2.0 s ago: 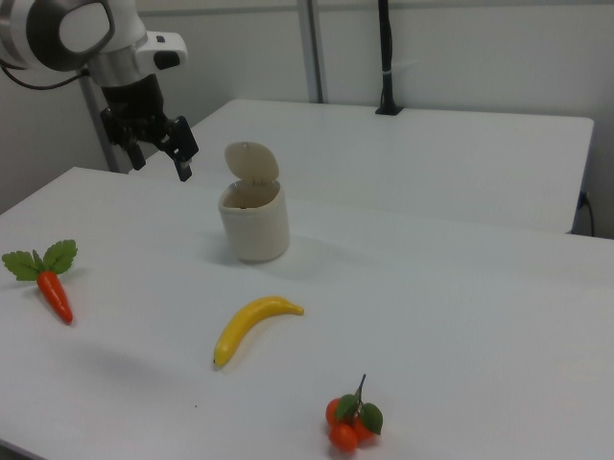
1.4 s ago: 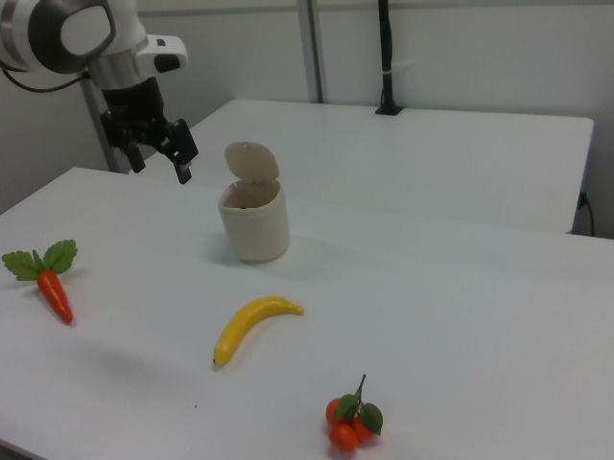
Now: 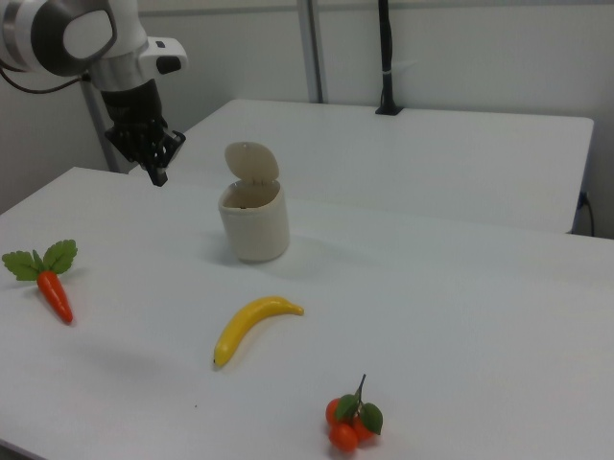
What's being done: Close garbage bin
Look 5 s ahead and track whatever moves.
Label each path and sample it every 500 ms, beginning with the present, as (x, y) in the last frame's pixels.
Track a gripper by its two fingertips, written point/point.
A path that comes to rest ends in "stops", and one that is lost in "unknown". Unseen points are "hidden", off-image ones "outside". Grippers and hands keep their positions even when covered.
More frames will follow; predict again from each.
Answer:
gripper: (163, 183)/(160, 182) (164, 180)/(163, 180) (181, 160)/(181, 160) (207, 144)/(207, 144) (225, 139)/(224, 138) (244, 122)/(244, 122) (246, 116)/(246, 115) (248, 124)/(248, 124) (248, 133)/(248, 133) (249, 139)/(249, 138) (247, 144)/(247, 143)

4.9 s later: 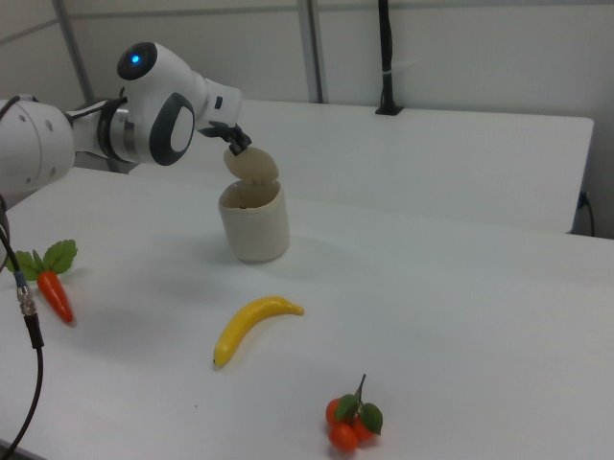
cream garbage bin lid: (251, 165) (251, 172) (251, 180) (250, 188) (250, 193) stops
gripper: (248, 143)/(247, 143) (250, 157)/(250, 156) (248, 174)/(248, 174) (248, 188)/(248, 187) (246, 199)/(246, 199) (246, 201)/(246, 201) (247, 200)/(247, 200) (243, 185)/(243, 185) (218, 175)/(213, 170) (189, 176)/(169, 158) (173, 180)/(145, 166)

